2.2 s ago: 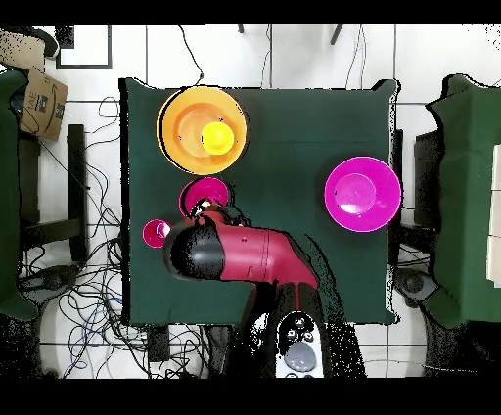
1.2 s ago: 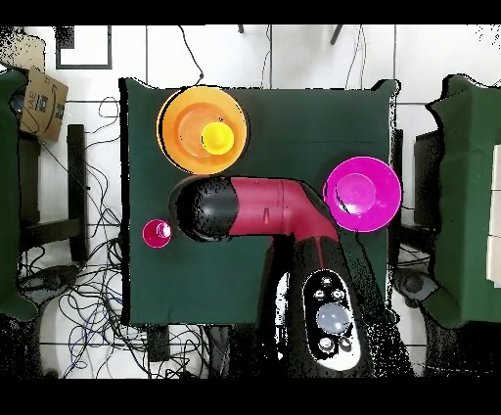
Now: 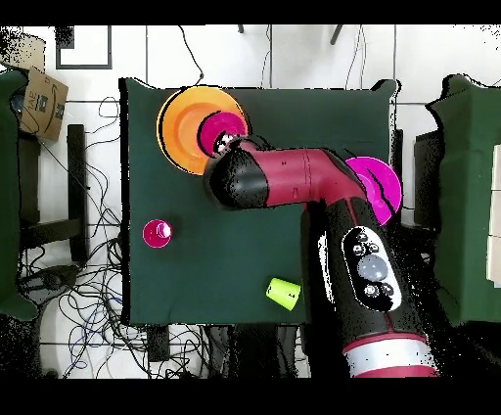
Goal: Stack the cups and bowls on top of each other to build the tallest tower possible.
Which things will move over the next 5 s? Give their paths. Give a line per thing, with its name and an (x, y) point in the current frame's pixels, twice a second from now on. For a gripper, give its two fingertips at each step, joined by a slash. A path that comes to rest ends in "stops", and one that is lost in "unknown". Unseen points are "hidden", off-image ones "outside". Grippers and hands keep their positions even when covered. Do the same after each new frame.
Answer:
small pink bowl: (223, 135) (212, 126) (203, 118) (202, 115) (208, 114) (215, 114) (215, 116) (208, 116) (203, 120) (205, 122) (207, 122)
gripper: (243, 137)/(243, 137) (233, 128)/(233, 128) (223, 119)/(223, 119) (223, 116)/(223, 116) (232, 115)/(232, 115) (238, 116)/(238, 116) (237, 118)/(237, 118) (230, 116)/(230, 116) (224, 121)/(224, 121) stops

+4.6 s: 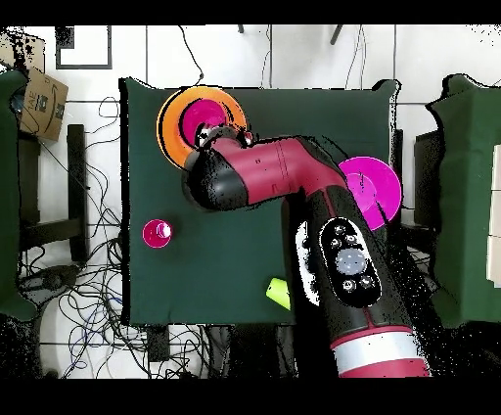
small pink bowl: (205, 122) (207, 122) (215, 124) (215, 125) (212, 126) (207, 128) (207, 128) (209, 128) (210, 125) (210, 123) (218, 125)
gripper: (226, 122)/(226, 122) (228, 123)/(228, 123) (237, 125)/(237, 125) (240, 126)/(240, 126) (232, 127)/(232, 127) (227, 129)/(227, 129) (227, 129)/(227, 129) (230, 129)/(230, 129) (231, 126)/(231, 126) (230, 123)/(230, 123) (237, 128)/(237, 128)

